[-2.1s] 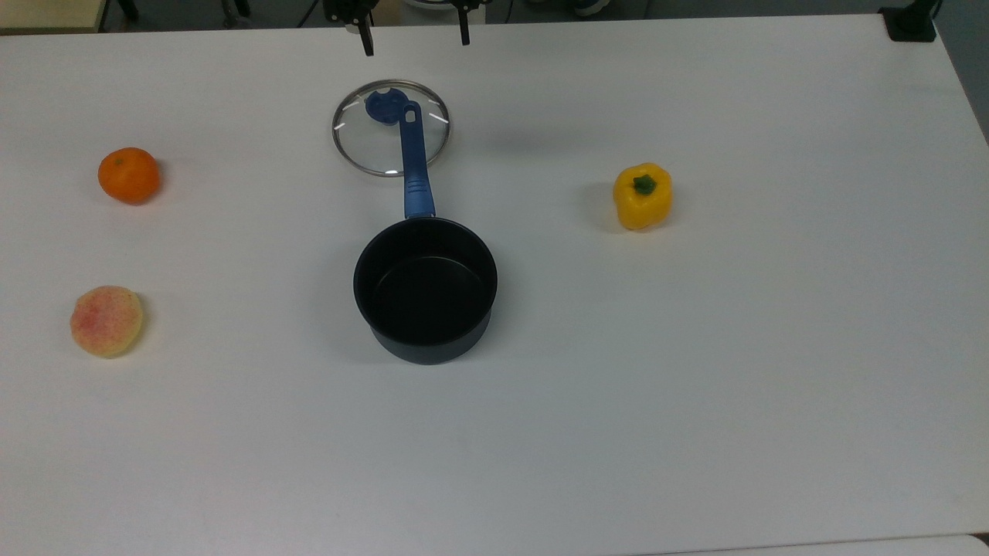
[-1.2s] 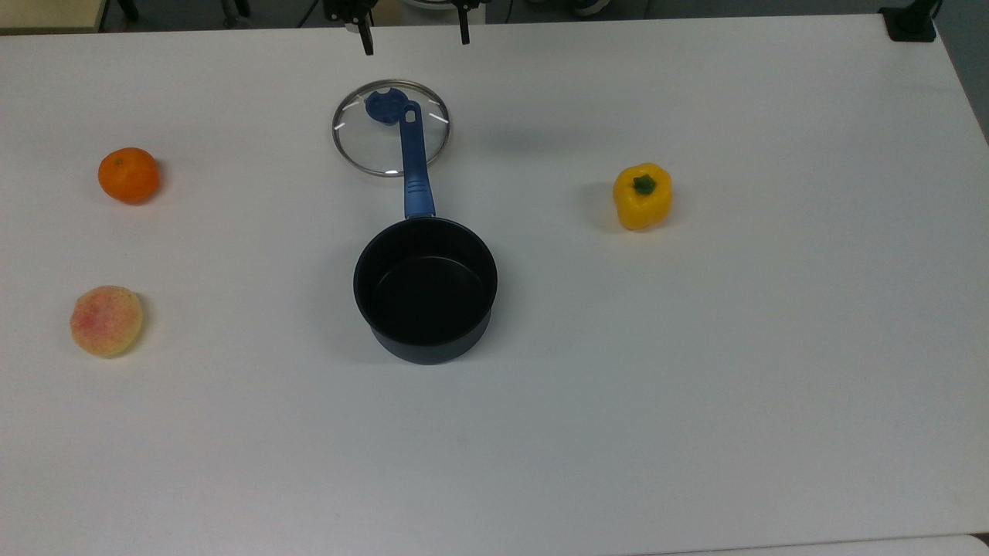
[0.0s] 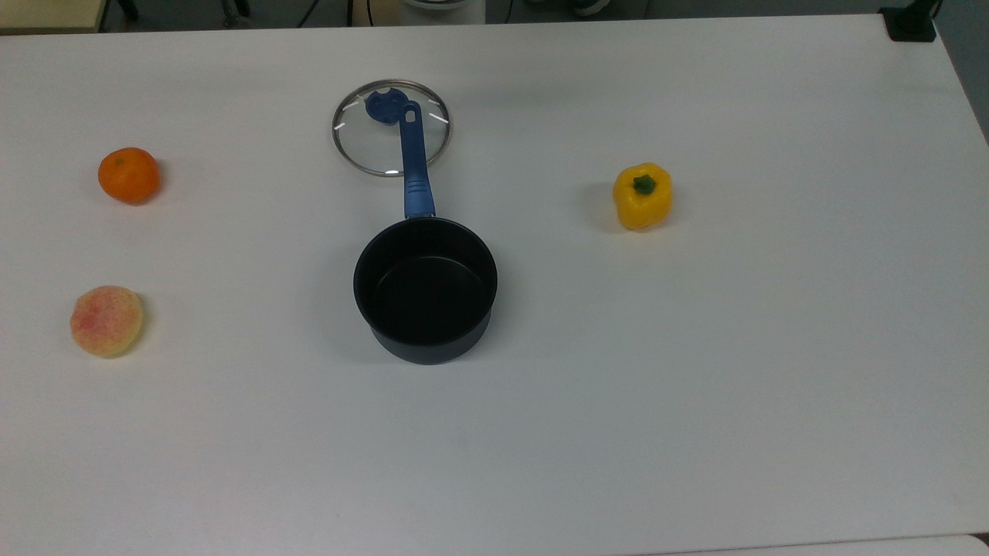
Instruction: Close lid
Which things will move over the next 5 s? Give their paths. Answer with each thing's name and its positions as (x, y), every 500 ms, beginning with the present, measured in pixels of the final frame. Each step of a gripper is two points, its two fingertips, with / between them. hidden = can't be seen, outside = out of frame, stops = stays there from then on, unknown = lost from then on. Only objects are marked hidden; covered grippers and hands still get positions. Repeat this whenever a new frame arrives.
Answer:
glass lid with blue knob: (391, 128) (391, 128) (391, 128) (391, 128) (391, 128) (389, 128) (388, 127) (399, 102) (416, 59) (434, 38) (445, 42)
gripper: outside outside (350, 41)/(414, 21) (348, 85)/(412, 76) (356, 106)/(419, 101) (360, 109)/(411, 105) (364, 110)/(407, 106) (375, 87)/(417, 83) (389, 45)/(431, 37) (423, 18)/(468, 6) (417, 17)/(467, 6)

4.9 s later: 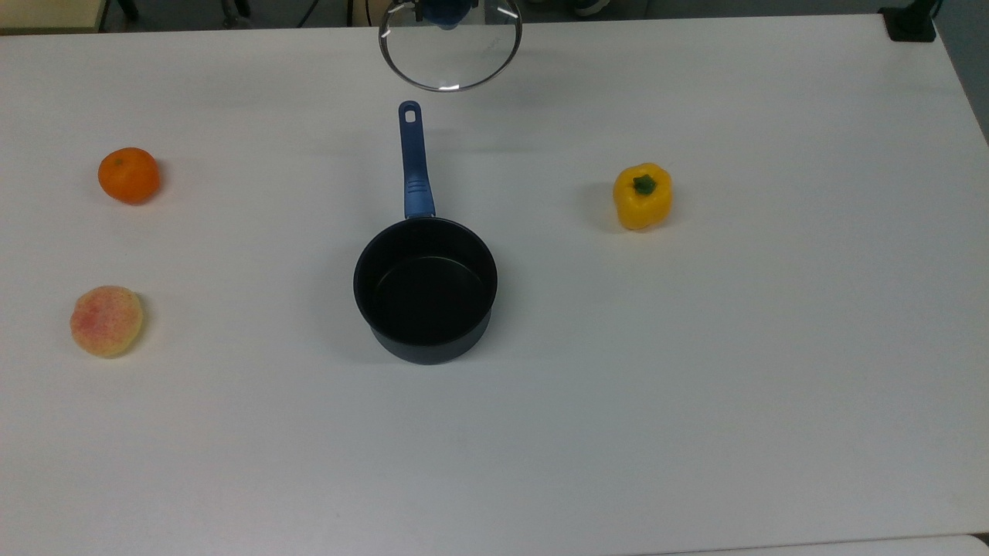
glass lid with blue knob: (450, 32) (425, 89) (402, 194) (407, 241) (414, 265) (422, 275) stops
gripper: (420, 14)/(469, 2) (390, 69)/(445, 60) (367, 171)/(422, 167) (371, 225)/(426, 221) (376, 244)/(430, 242) (392, 251)/(445, 249) (391, 253)/(444, 251) (387, 253)/(441, 251) (387, 253)/(441, 251) (389, 253)/(442, 251) (376, 250)/(453, 246)

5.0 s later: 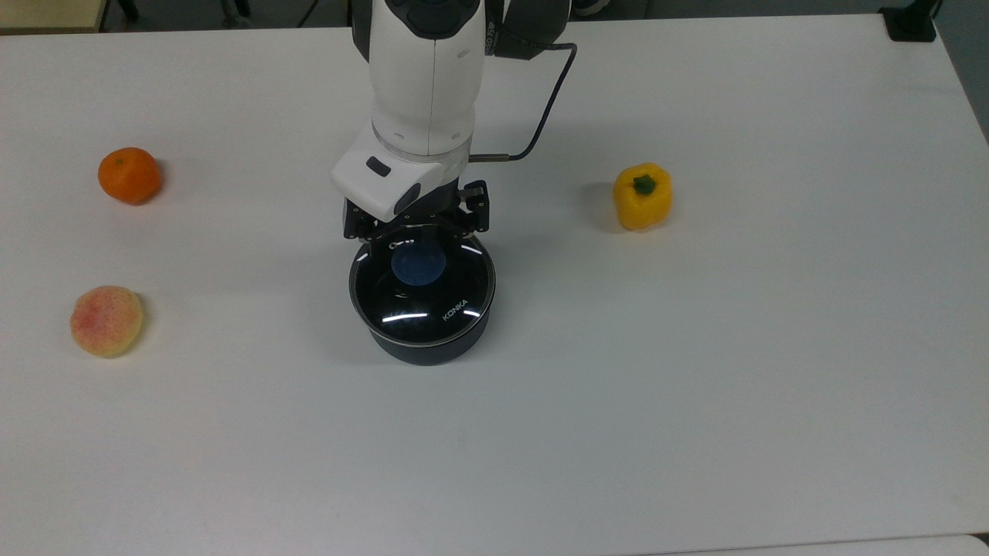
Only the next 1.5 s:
gripper: (376, 250)/(453, 246) (366, 165)/(448, 164) (374, 25)/(461, 25) outside

